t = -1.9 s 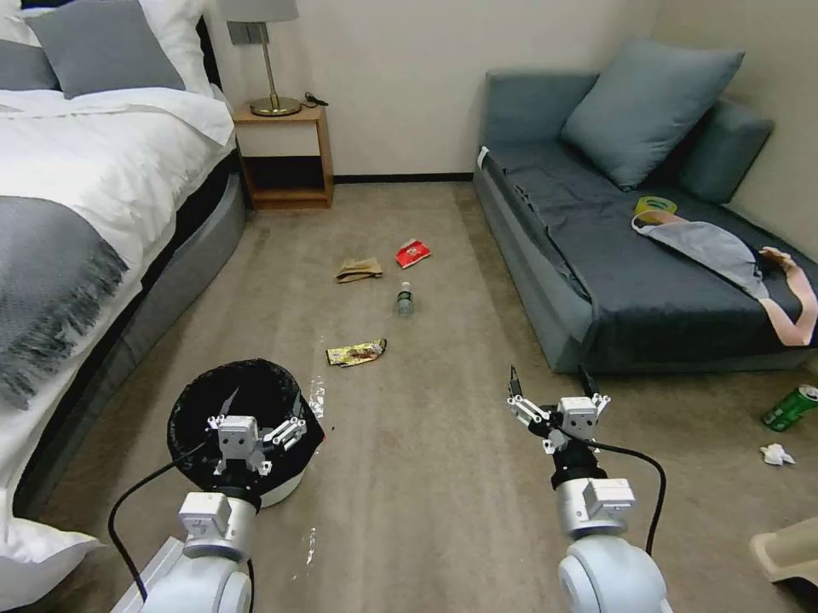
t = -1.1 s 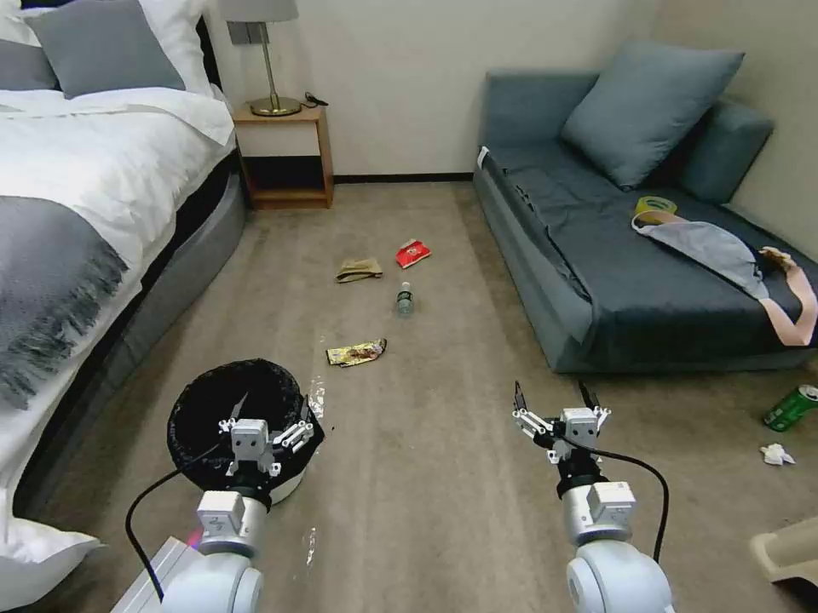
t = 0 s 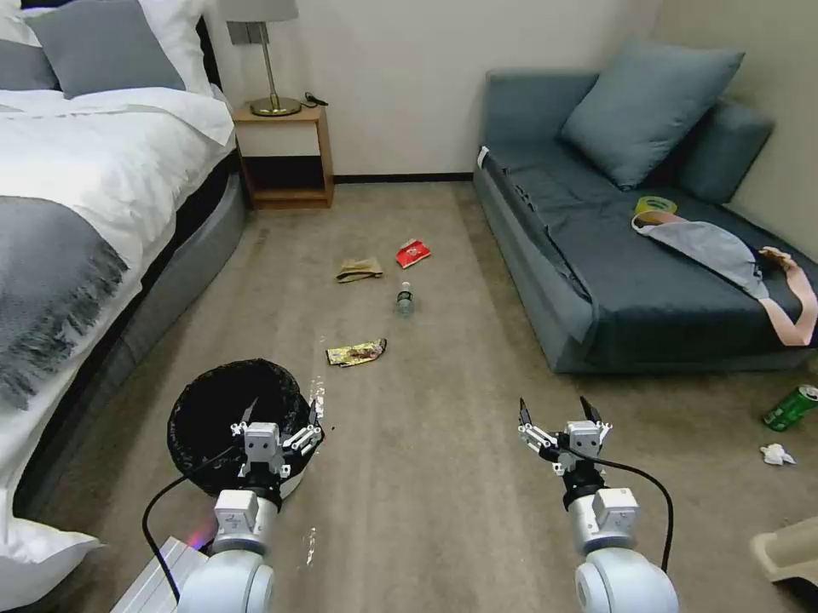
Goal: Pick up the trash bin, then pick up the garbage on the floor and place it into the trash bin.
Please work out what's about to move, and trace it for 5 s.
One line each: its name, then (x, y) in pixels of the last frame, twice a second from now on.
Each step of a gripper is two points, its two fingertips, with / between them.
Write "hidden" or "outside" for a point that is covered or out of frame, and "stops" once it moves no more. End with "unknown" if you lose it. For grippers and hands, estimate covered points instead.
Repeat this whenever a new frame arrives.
trash bin with black liner: (245, 433) (245, 433) (245, 433) (245, 433) (245, 433) (243, 431) (238, 420) (233, 410) (229, 401) stops
yellow snack wrapper: (357, 352) (357, 352) (357, 352) (357, 352) (357, 352) (357, 352) (357, 352) (357, 352) (356, 356) (354, 372) (352, 389)
clear plastic bottle with green label: (405, 300) (405, 300) (405, 300) (405, 300) (405, 300) (405, 300) (405, 300) (405, 300) (405, 303) (405, 315) (405, 327)
robot's left gripper: (257, 405)/(315, 407) (257, 405)/(315, 407) (229, 378)/(296, 371) (110, 440)/(178, 410) (144, 469)/(200, 439) (169, 463)/(199, 446) (183, 456)/(187, 455) (168, 416)/(170, 415) (153, 404)/(155, 403) stops
robot's right gripper: (581, 402)/(523, 404) (581, 401)/(522, 403) (635, 350)/(563, 345) (677, 324)/(595, 314) (667, 322)/(587, 314) (666, 323)/(587, 314) (669, 320)/(588, 311) (687, 299)/(605, 289) (697, 291)/(613, 283) (694, 292)/(610, 284) (686, 292)/(604, 286)

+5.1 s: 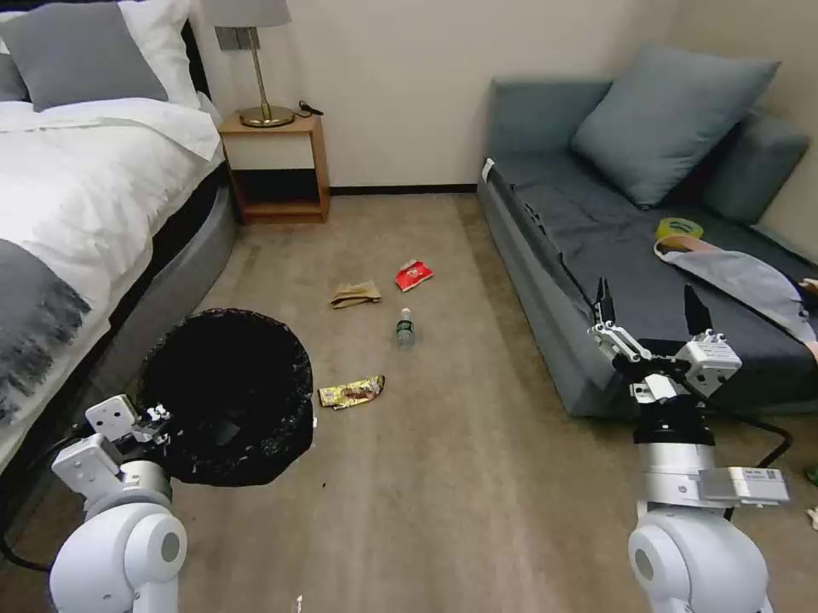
trash bin with black liner: (226, 398) (224, 398) (221, 398) (219, 398) (221, 396) (220, 397) (215, 398) (211, 398) (207, 400) (201, 402) (193, 404)
yellow snack wrapper: (351, 392) (347, 427) (342, 462) (337, 497) (334, 527) stops
clear plastic bottle with green label: (405, 329) (405, 354) (405, 379) (405, 404) (405, 425) stops
robot's left gripper: (151, 402)/(153, 401) (147, 402)/(150, 401) (142, 402)/(144, 400) (142, 402)/(145, 401) (146, 402)/(149, 400) (146, 402)/(148, 400) (131, 404)/(134, 403) (138, 399)/(140, 398) (131, 406)/(133, 405) (125, 408)/(127, 407) (116, 411)/(118, 410)
robot's right gripper: (686, 292)/(603, 286) (683, 292)/(601, 286) (684, 292)/(601, 287) (676, 293)/(594, 288) (662, 293)/(583, 288) (564, 287)/(502, 290) (473, 302)/(421, 320) (427, 353)/(388, 382) (390, 425)/(377, 471) (386, 456)/(377, 503) (365, 484)/(363, 531)

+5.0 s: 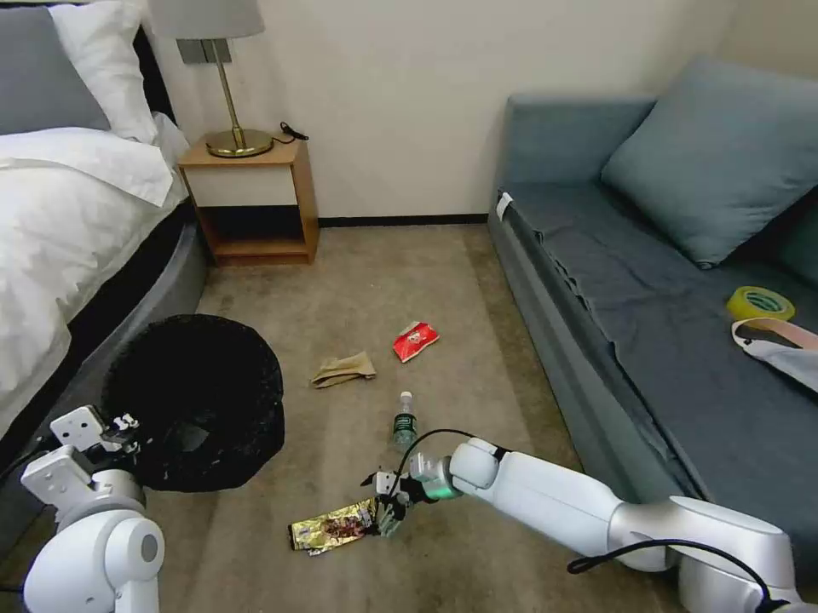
yellow snack wrapper: (334, 527) (334, 527) (334, 527) (334, 527) (333, 524) (332, 519) (331, 517) (329, 504) (329, 491) (327, 454) (298, 402)
robot's right gripper: (365, 484)/(363, 531) (365, 492)/(365, 539) (368, 497)/(367, 543) (366, 496)/(365, 540) (366, 493)/(365, 532) (369, 494)/(368, 530) (366, 506)/(366, 527) (365, 510)/(364, 513) (358, 511)/(358, 511) (384, 476)/(384, 476) (394, 405)/(394, 405)

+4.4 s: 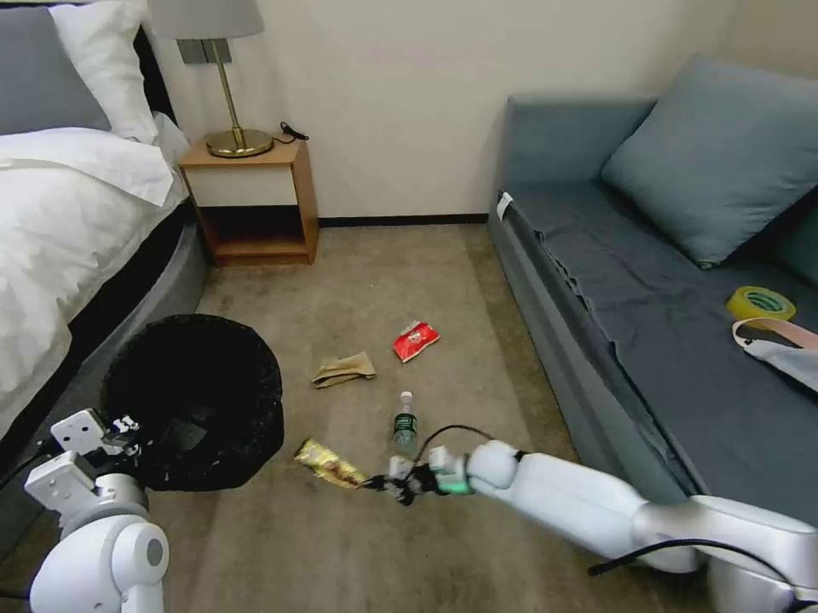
trash bin with black liner: (193, 402) (202, 405) (211, 408) (219, 406) (226, 404) (231, 402) (232, 403) (224, 404) (222, 402) stops
yellow snack wrapper: (332, 465) (304, 413) (276, 361) (251, 351) (216, 366) (219, 421) (231, 441) stops
robot's left gripper: (115, 412)/(117, 411) (120, 417)/(122, 416) (138, 417)/(140, 416) (144, 410)/(146, 409) (153, 406)/(155, 405) (156, 405)/(158, 404) (162, 405)/(164, 404) (149, 407)/(151, 407) (149, 405)/(151, 405) (143, 404)/(145, 404) (141, 406)/(143, 405)
robot's right gripper: (370, 484)/(370, 485) (401, 418)/(401, 419) (330, 376)/(330, 376) (286, 398)/(286, 398) (249, 416)/(249, 416) (251, 402)/(242, 419) (269, 358)/(240, 404) (377, 246)/(331, 286) (569, 211)/(498, 228) (597, 287)/(523, 290) (576, 309)/(505, 312)

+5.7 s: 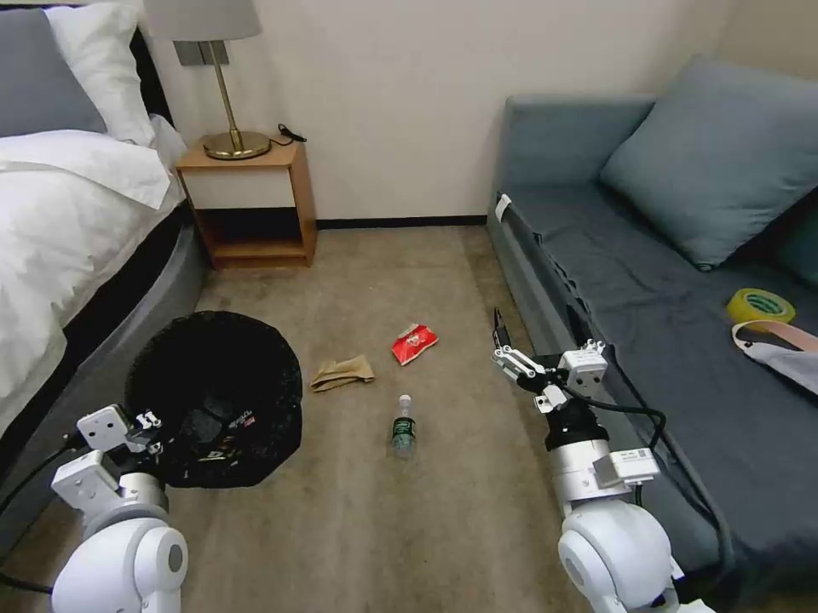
trash bin with black liner: (213, 400) (208, 397) (205, 395) (207, 393) (199, 394) (188, 394) (177, 394) (173, 395) stops
yellow snack wrapper: (225, 437) (221, 434) (219, 432) (221, 431) (214, 432) (204, 432) (196, 431) (194, 432) stops
clear plastic bottle with green label: (404, 429) (405, 442) (405, 454) (404, 465) stops
robot's left gripper: (138, 405)/(140, 404) (128, 404)/(130, 402) (127, 403)/(129, 402) (125, 399)/(127, 398) (121, 401)/(123, 400) (108, 403)/(110, 402) (92, 403)/(95, 402) stops
robot's right gripper: (568, 310)/(499, 315) (556, 315)/(489, 324) (549, 319)/(483, 329) (532, 325)/(472, 335) (498, 320)/(445, 327) (455, 341)/(409, 350) (433, 402)/(393, 418) (413, 434)/(376, 456) (416, 446)/(381, 468) (424, 451)/(389, 472) (419, 458)/(391, 475)

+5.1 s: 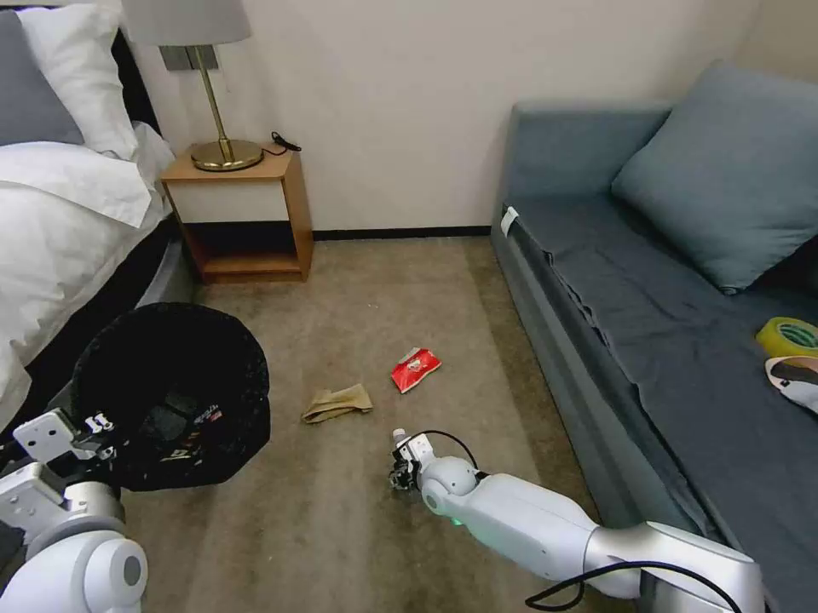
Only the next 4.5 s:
trash bin with black liner: (170, 397) (174, 396) (182, 402) (194, 410) (200, 411) (206, 410) (215, 410) stops
yellow snack wrapper: (190, 434) (193, 435) (199, 440) (208, 448) (212, 449) (214, 448) (222, 448) (227, 448) (227, 448) hidden
clear plastic bottle with green label: (405, 466) (407, 458) (412, 418) (401, 361) (346, 352) (257, 379) (235, 395) (238, 406) (246, 420) (247, 427)
robot's left gripper: (88, 407)/(90, 406) (92, 406)/(95, 405) (103, 410)/(105, 409) (119, 419)/(121, 418) (121, 417)/(123, 416) (127, 414)/(129, 413) (136, 413)/(138, 412) (145, 413)/(147, 412) (146, 411)/(148, 411) (138, 413)/(140, 411)
robot's right gripper: (417, 460)/(393, 475) (411, 462)/(403, 467) (423, 423)/(416, 427) (410, 359)/(402, 362) (353, 346)/(343, 349) (265, 373)/(254, 380) (245, 402)/(234, 409) (247, 398)/(228, 411) (264, 386)/(216, 418) (296, 304)/(239, 336)

